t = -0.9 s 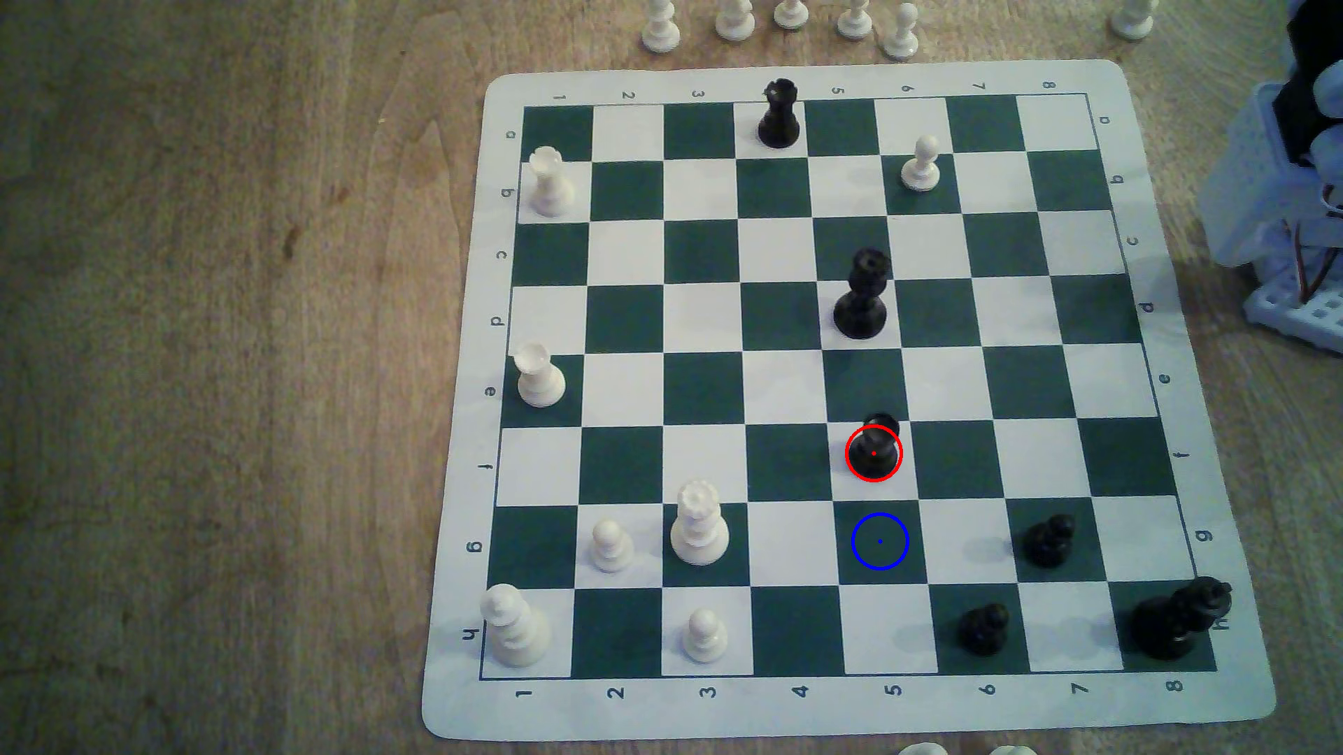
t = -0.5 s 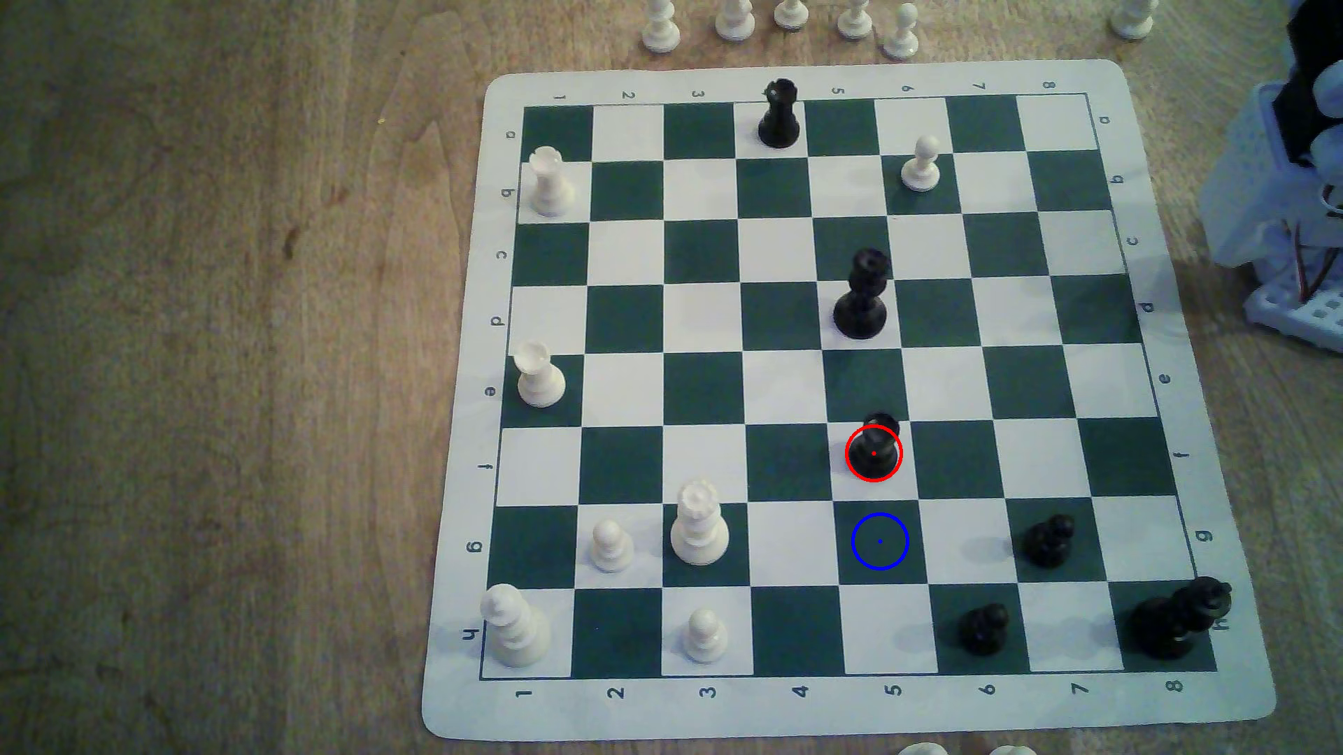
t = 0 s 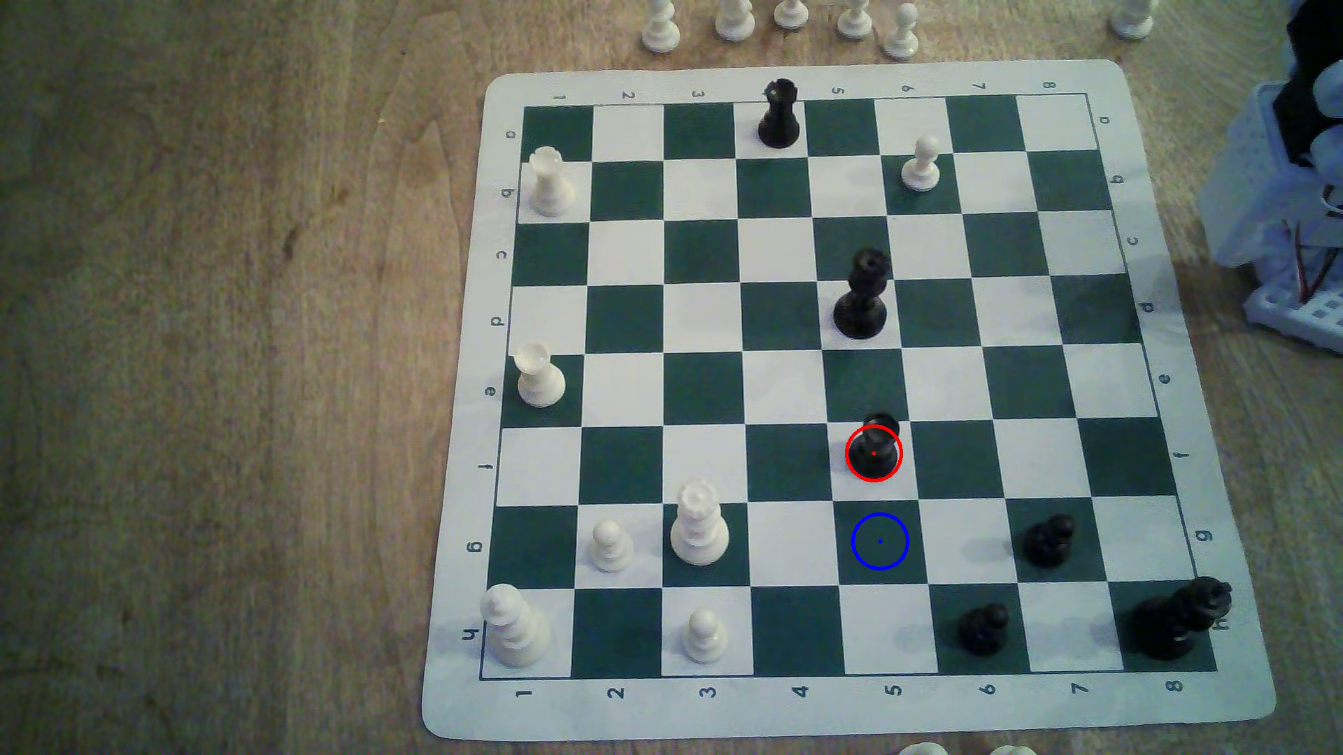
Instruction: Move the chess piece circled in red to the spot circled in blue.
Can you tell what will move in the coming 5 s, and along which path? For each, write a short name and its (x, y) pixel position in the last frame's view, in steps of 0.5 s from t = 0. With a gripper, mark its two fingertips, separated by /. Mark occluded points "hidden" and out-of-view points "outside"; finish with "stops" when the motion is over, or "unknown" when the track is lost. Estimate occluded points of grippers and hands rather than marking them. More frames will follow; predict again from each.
gripper: outside outside outside (1029, 227)/(1038, 241) (1018, 345)/(1059, 391) (942, 395)/(976, 440) (901, 408)/(930, 452) (879, 412)/(908, 457) (878, 416)/(896, 444) (872, 425)/(888, 450) (877, 431)/(885, 443)

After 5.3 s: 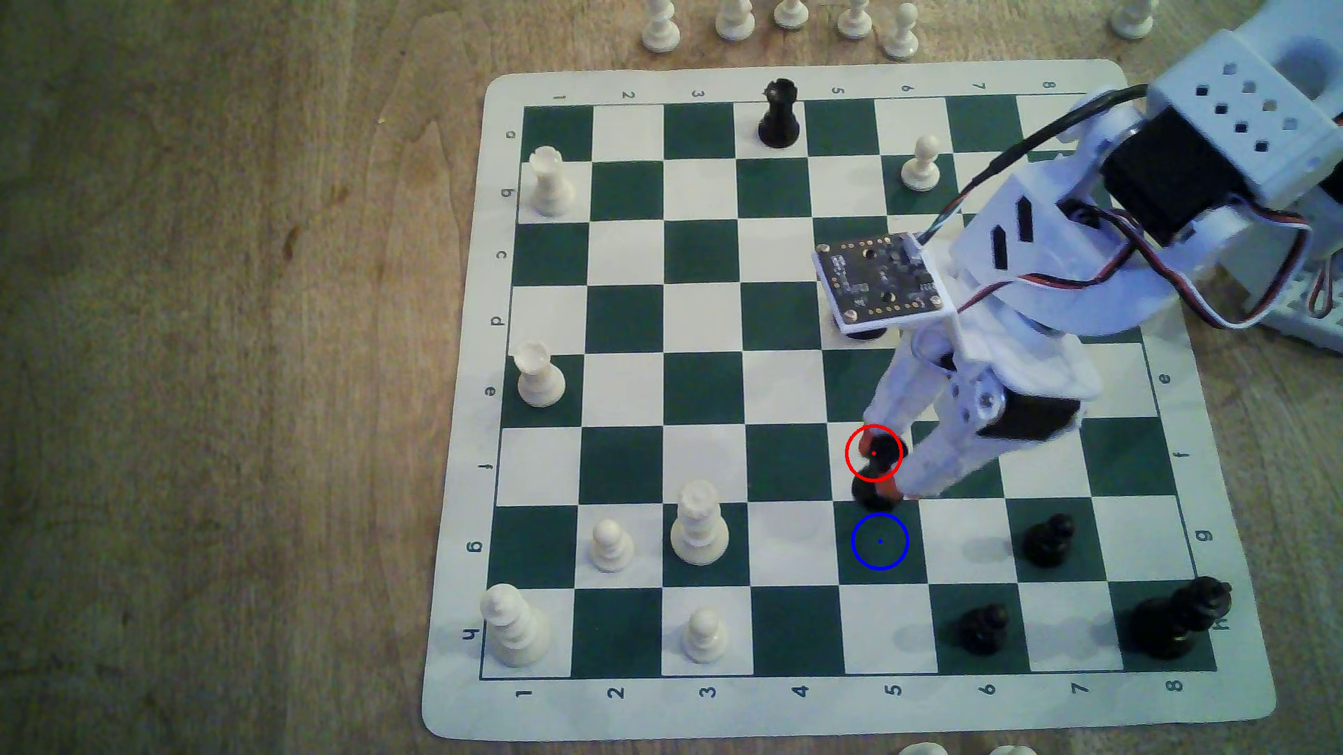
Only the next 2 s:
black rook: (879, 474) (907, 526) (888, 531) stops
gripper: (876, 458)/(885, 470) (904, 513)/(914, 525) (887, 516)/(897, 528) (872, 512)/(882, 524) (876, 517)/(915, 568)

